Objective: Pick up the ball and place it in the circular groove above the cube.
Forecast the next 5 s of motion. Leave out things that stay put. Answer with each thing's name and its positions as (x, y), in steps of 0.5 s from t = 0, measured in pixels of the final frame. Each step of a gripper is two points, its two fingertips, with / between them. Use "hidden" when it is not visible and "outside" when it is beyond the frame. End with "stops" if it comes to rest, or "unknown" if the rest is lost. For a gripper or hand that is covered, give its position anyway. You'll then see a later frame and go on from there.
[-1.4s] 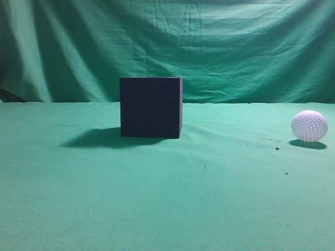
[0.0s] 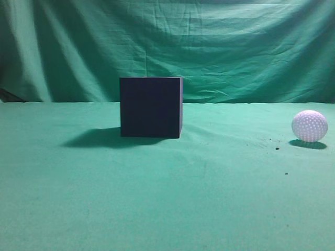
white dimpled ball: (309, 126) (309, 126) (309, 126) (309, 126) (309, 126) (309, 126) (309, 126) (309, 126) (294, 99) (187, 50) (156, 58)
robot's right gripper: outside outside outside outside outside (325, 80)/outside (292, 119)/(329, 113) (285, 139)/(320, 132) (275, 110)/(296, 108) (149, 27)/(169, 31) (142, 67)/(160, 67)

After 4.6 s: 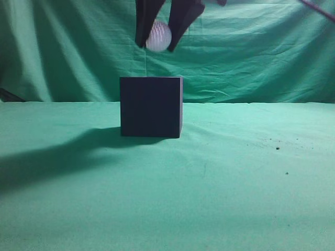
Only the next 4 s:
white dimpled ball: (157, 36) (155, 64) (154, 77) stops
robot's right gripper: (142, 43)/(161, 46) (142, 73)/(160, 73) (127, 48)/(161, 50) outside outside outside stops

